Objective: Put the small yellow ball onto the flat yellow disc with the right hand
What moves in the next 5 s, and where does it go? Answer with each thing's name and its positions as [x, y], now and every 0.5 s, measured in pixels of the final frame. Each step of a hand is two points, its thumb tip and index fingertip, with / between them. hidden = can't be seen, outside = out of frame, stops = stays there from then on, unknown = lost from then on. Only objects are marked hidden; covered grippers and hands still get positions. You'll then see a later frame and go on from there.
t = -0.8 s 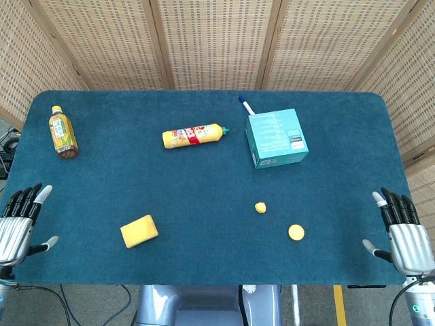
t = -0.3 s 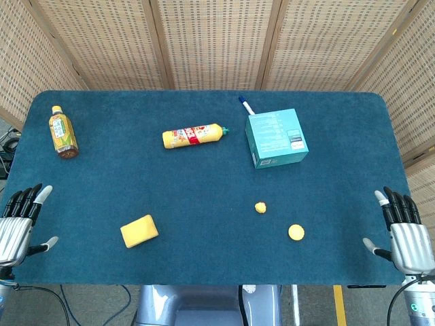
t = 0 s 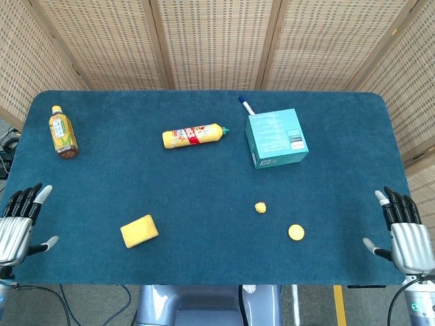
small yellow ball: [260, 207] [260, 207] [260, 207] [260, 207] [260, 207] [260, 207] [260, 207] [261, 207] [262, 208] [268, 204] [285, 219]
left robot hand: [56, 238]/[50, 187] [53, 238]/[45, 187] [50, 238]/[39, 186] [52, 238]/[43, 186] [54, 238]/[47, 187] [56, 239]/[50, 188] [58, 240]/[53, 189] [60, 240]/[55, 189] stops
right robot hand: [365, 240]/[377, 192] [355, 242]/[362, 198] [304, 231]/[300, 202] [252, 219]/[248, 199] [254, 213]/[251, 196] [257, 213]/[255, 196] [260, 213]/[257, 197] [261, 213]/[259, 198] [262, 214]/[261, 201] [268, 211]/[267, 198] [286, 226]/[284, 212]

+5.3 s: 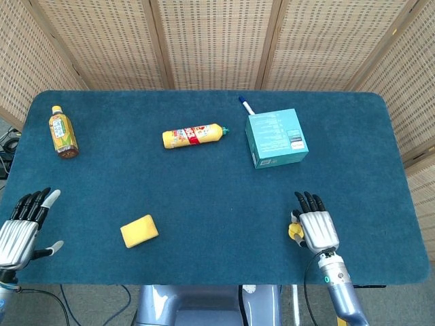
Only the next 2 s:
right robot hand: [296, 236]/[294, 221] [294, 238]/[291, 223] [297, 238]/[294, 223] [299, 241]/[293, 214] [313, 232]/[313, 190]

